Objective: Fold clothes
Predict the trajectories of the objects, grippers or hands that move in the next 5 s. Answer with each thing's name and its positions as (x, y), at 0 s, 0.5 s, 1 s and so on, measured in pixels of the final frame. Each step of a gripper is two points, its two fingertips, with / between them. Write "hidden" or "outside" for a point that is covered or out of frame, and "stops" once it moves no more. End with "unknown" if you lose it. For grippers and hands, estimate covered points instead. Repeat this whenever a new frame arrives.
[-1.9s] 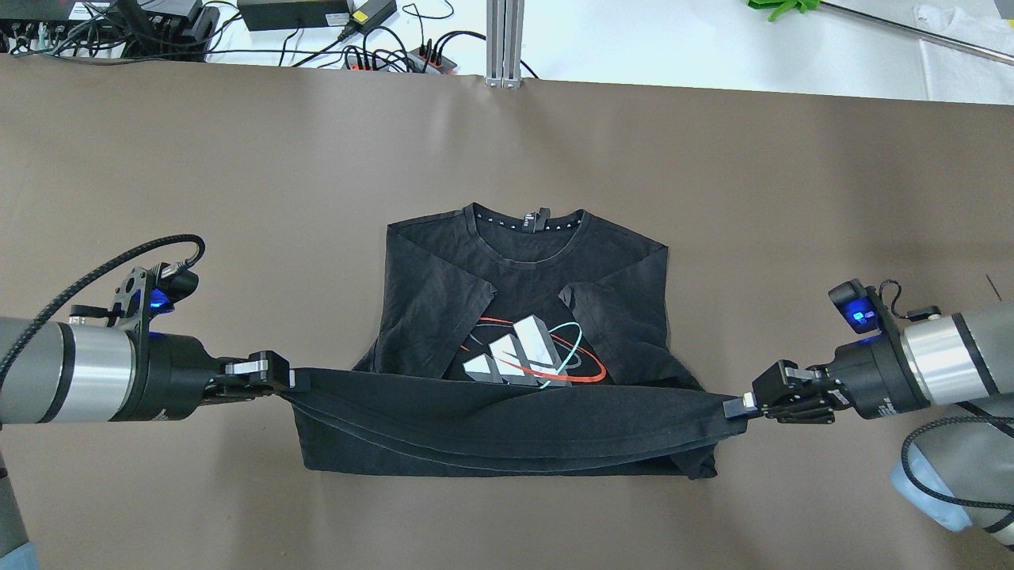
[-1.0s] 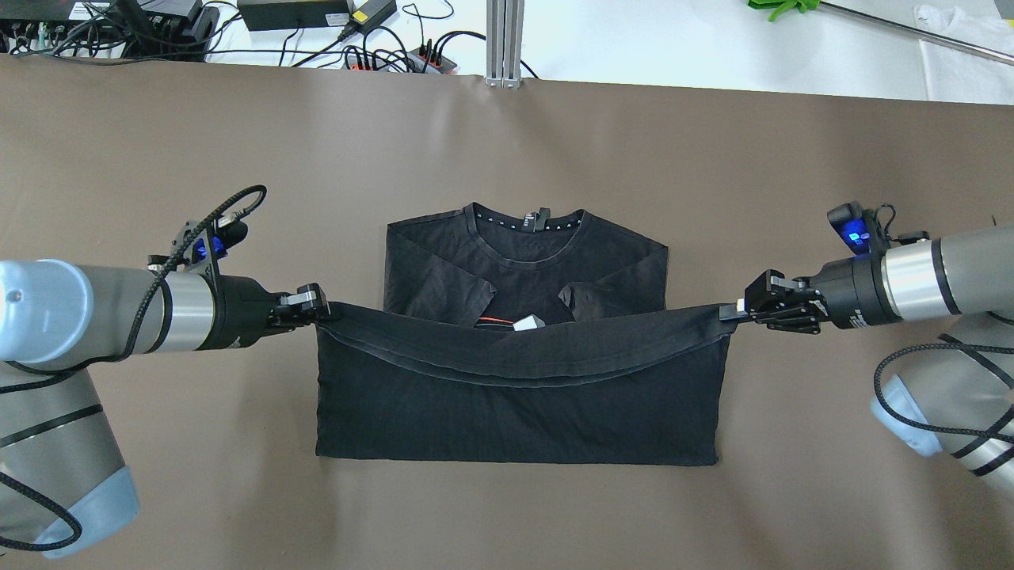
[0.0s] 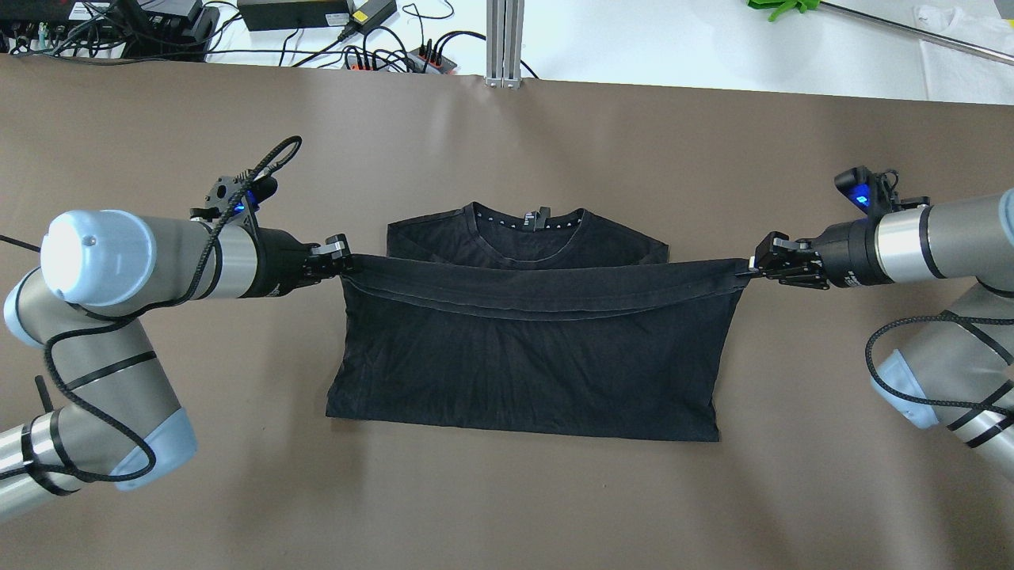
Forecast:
robot's left gripper: (357, 265)/(359, 264) (356, 241)/(358, 240) (359, 228)/(361, 227) (385, 216)/(387, 215) (392, 212)/(393, 211) (363, 186)/(388, 172) (335, 182)/(382, 154) stops
robot's right gripper: (737, 268)/(738, 269) (733, 249)/(734, 250) (723, 231)/(724, 231) (704, 213)/(705, 214) (701, 207)/(702, 208) (693, 201)/(713, 214) (689, 205)/(730, 232) (697, 299)/(740, 323) (695, 349)/(739, 369) (694, 367)/(738, 385) (689, 381)/(733, 398)

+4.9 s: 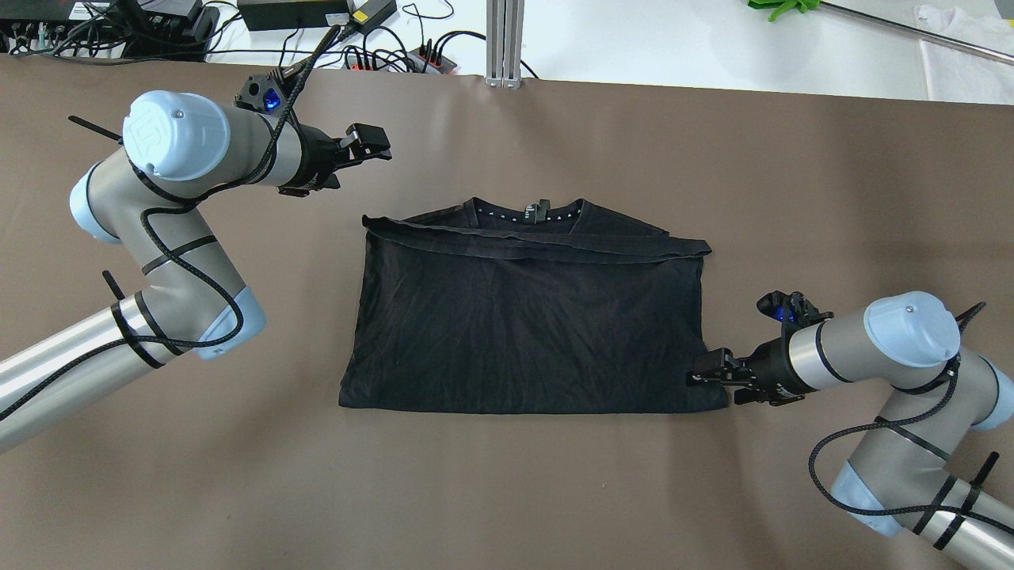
black t-shirt: (532, 314) (532, 314) (532, 316) (532, 347) (532, 377) (536, 400) stops
robot's left gripper: (340, 180)/(387, 153) (339, 177)/(387, 151) (339, 178)/(386, 151) (336, 176)/(383, 150) (333, 175)/(381, 149) (333, 176)/(380, 151) (334, 182)/(382, 157) (306, 254)/(353, 228) (323, 327)/(370, 303) (318, 362)/(365, 341) (317, 381)/(364, 360)
robot's right gripper: (690, 378)/(735, 396) (687, 386)/(728, 402) (697, 393)/(704, 395) (688, 406)/(690, 406) (670, 493)/(672, 493) (635, 556)/(648, 557) (613, 502)/(661, 507) (620, 424)/(668, 436) (624, 400)/(671, 414) (624, 397)/(671, 411) (620, 391)/(668, 405)

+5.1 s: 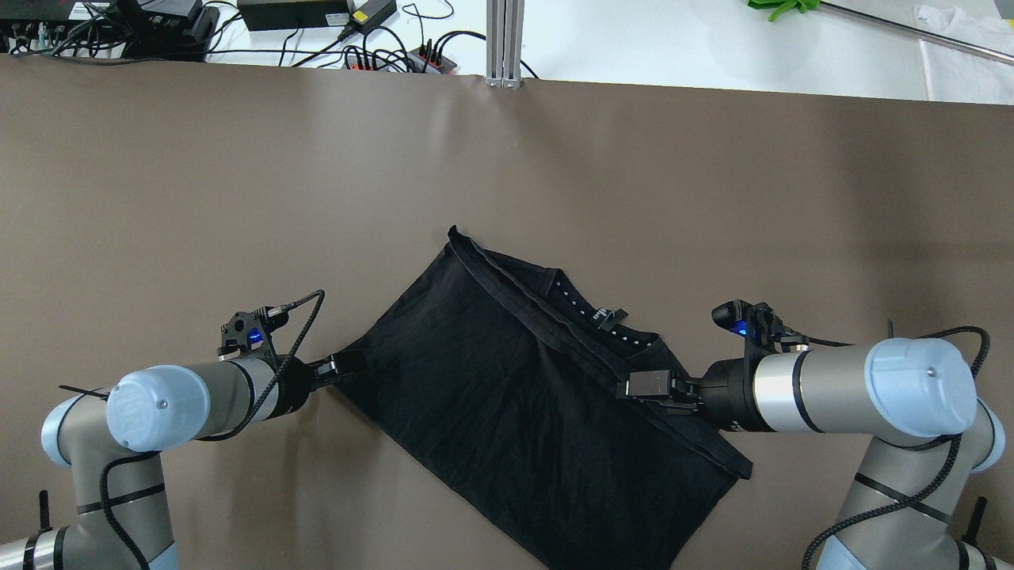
black t-shirt: (537, 405) (537, 405) (537, 405) (527, 399) (507, 377) (500, 350) (498, 326) (497, 315) stops
robot's left gripper: (317, 382)/(364, 362) (321, 383)/(367, 365) (345, 375)/(359, 369) (348, 354)/(349, 353) (336, 287)/(337, 287) (371, 218)/(372, 218) (414, 165)/(416, 165) (426, 148)/(436, 145) (408, 125)/(454, 112) (342, 128)/(394, 114) (324, 136)/(375, 122)
robot's right gripper: (619, 390)/(667, 404) (618, 389)/(665, 403) (618, 388)/(665, 403) (618, 388)/(666, 402) (618, 388)/(666, 402) (618, 388)/(665, 402) (619, 386)/(666, 400) (618, 383)/(665, 398) (598, 339)/(649, 356) (570, 287)/(625, 299) (533, 247)/(586, 257)

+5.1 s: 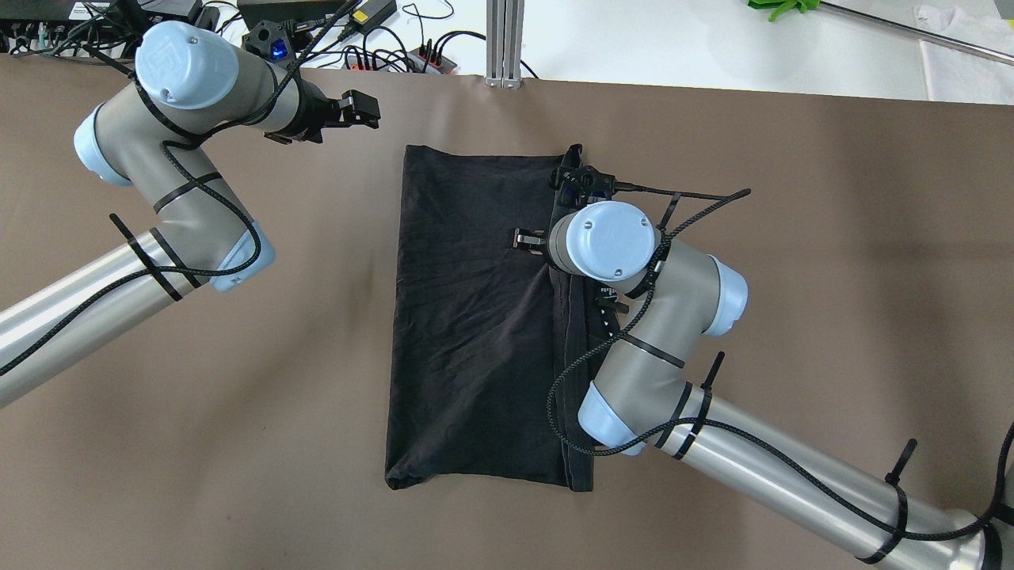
robot's right gripper: (527, 242)/(579, 250) (536, 247)/(587, 250) (545, 253)/(596, 256) (549, 257)/(599, 260) (551, 260)/(601, 262) (572, 252)/(622, 251) (615, 256)/(666, 252) (609, 246)/(661, 242) (568, 254)/(620, 253) (562, 266)/(613, 265) (578, 276)/(628, 274)

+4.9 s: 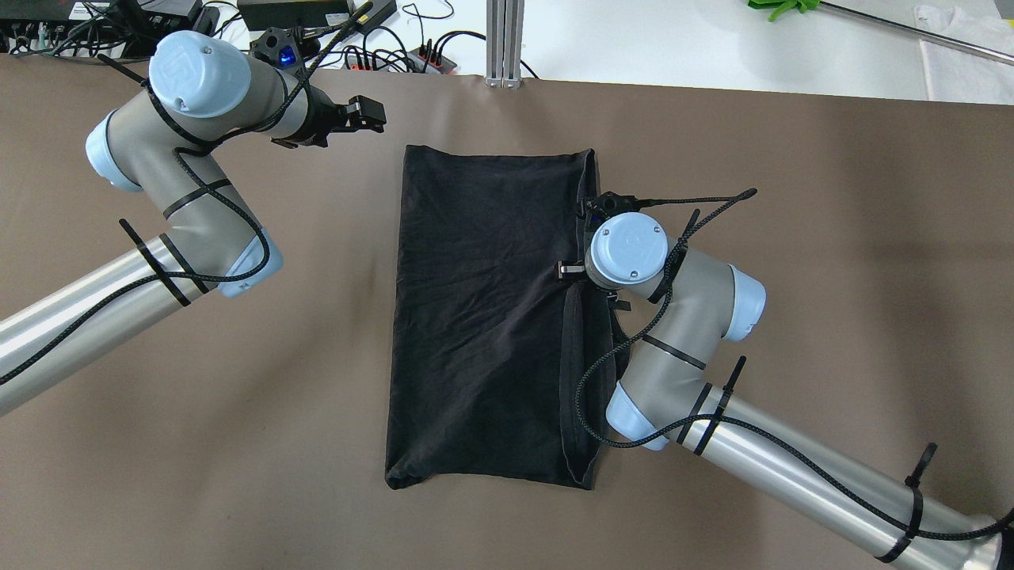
black t-shirt: (501, 318) (505, 318) (509, 317) (510, 317) (510, 317) (513, 317) (524, 317) stops
robot's left gripper: (328, 140)/(379, 127) (328, 140)/(379, 126) (326, 142)/(377, 128) (324, 143)/(375, 129) (325, 143)/(376, 129) (330, 145)/(381, 131) (332, 145)/(382, 131) (332, 145)/(383, 131) (336, 142)/(387, 128) (341, 139)/(393, 125) (352, 133)/(403, 119)
robot's right gripper: (575, 274)/(625, 272) (585, 275)/(636, 272) (609, 286)/(659, 280) (610, 271)/(662, 265) (600, 260)/(651, 254) (612, 260)/(661, 253) (638, 261)/(687, 254) (629, 238)/(681, 236) (568, 260)/(618, 267) (545, 291)/(595, 296) (549, 307)/(599, 312)

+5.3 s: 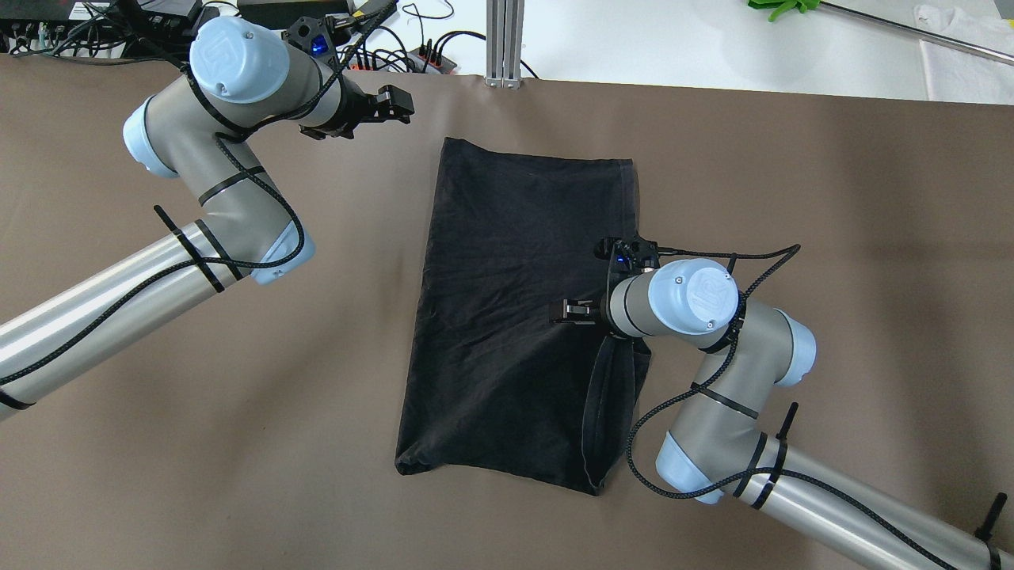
robot's right gripper: (560, 314)/(610, 319) (593, 326)/(643, 330) (576, 322)/(626, 332) (543, 368)/(593, 377) (553, 379)/(602, 387) (572, 366)/(621, 375) (574, 364)/(623, 374) (584, 370)/(630, 394) (567, 421)/(613, 447) (560, 450)/(607, 473) (546, 450)/(593, 473)

